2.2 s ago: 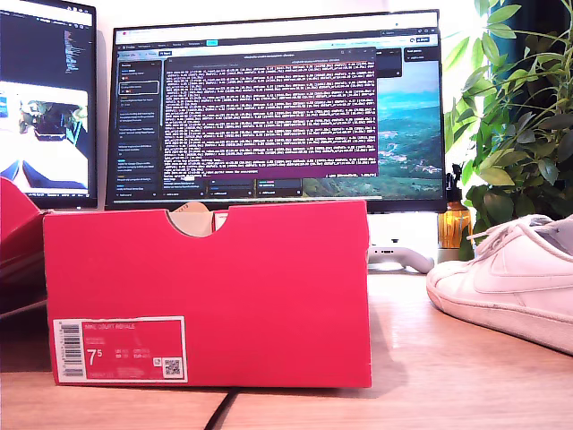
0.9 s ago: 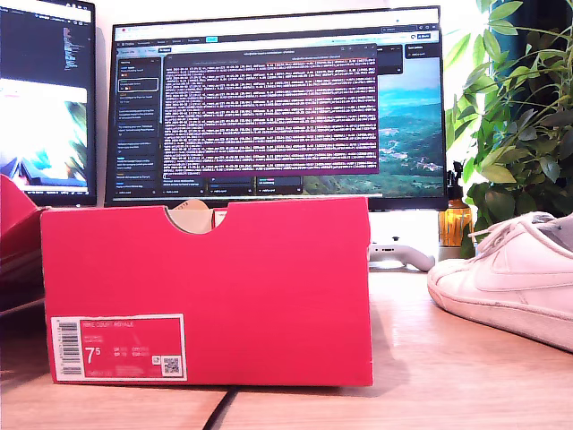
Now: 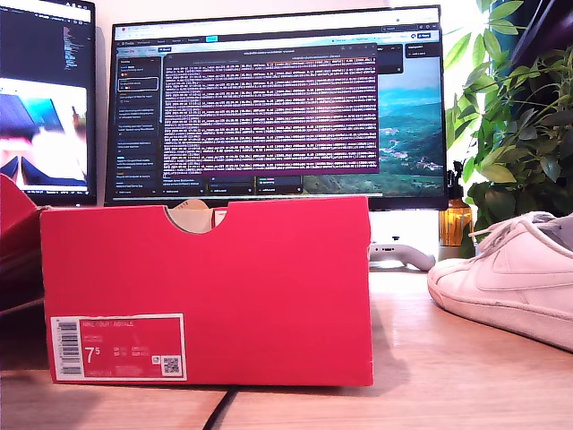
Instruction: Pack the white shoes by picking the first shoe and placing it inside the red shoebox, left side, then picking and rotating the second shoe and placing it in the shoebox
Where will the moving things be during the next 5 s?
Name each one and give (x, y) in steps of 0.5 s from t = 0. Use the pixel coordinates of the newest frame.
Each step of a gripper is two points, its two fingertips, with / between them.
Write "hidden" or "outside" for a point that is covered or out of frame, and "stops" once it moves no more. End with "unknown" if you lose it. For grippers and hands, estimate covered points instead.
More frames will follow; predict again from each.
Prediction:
white sneaker: (539, 283) (539, 283) (539, 283) (539, 283) (528, 285) (530, 235) (329, 86) (244, 167) (224, 235) (218, 247) (211, 260)
right gripper: outside (532, 134)/(571, 125) (562, 188)/(571, 179) (558, 285)/(571, 260) (559, 316)/(569, 287) (490, 245)/(517, 224) (292, 59)/(313, 63) (199, 143)/(224, 149) (174, 217)/(199, 222) (170, 212)/(196, 223) (167, 208)/(194, 224)

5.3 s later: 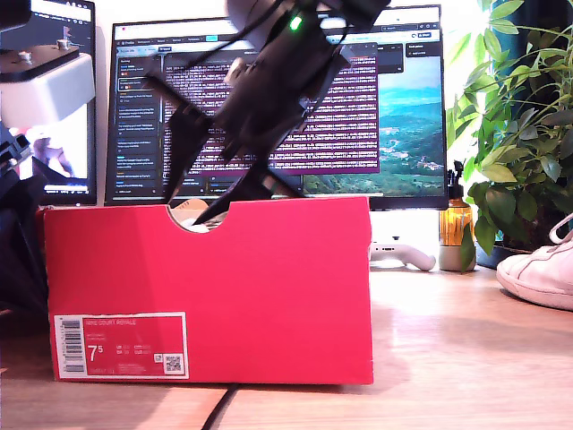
white sneaker: (562, 271) (562, 271) (562, 271) (562, 271) (562, 271) (562, 271) (552, 258) (527, 186) (482, 72) (369, 53) (311, 108)
right gripper: (165, 205)/(192, 225) (310, 162)/(350, 176) (397, 136)/(445, 147) outside outside outside outside outside outside (365, 32)/(378, 39) (342, 79)/(355, 86)

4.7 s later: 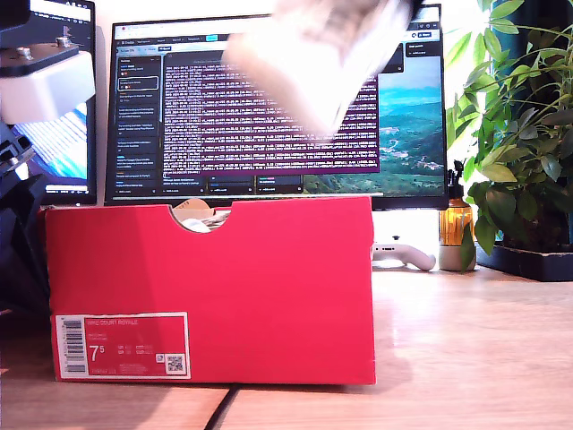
white sneaker: (322, 56) (305, 138) (310, 210) hidden hidden hidden hidden hidden hidden hidden hidden
left gripper: (48, 314)/(56, 302) (48, 314)/(56, 302) (48, 314)/(56, 302) (50, 314)/(57, 302) (51, 314)/(58, 301) (32, 302)/(37, 288) (2, 263)/(6, 249) (29, 158)/(37, 151) outside outside outside
right gripper: (365, 32)/(378, 39) (329, 105)/(342, 112) (321, 190)/(333, 196) (323, 204)/(336, 206) (326, 214)/(339, 214) (349, 201)/(359, 198) (388, 178)/(395, 173) (444, 200)/(451, 199) outside outside outside

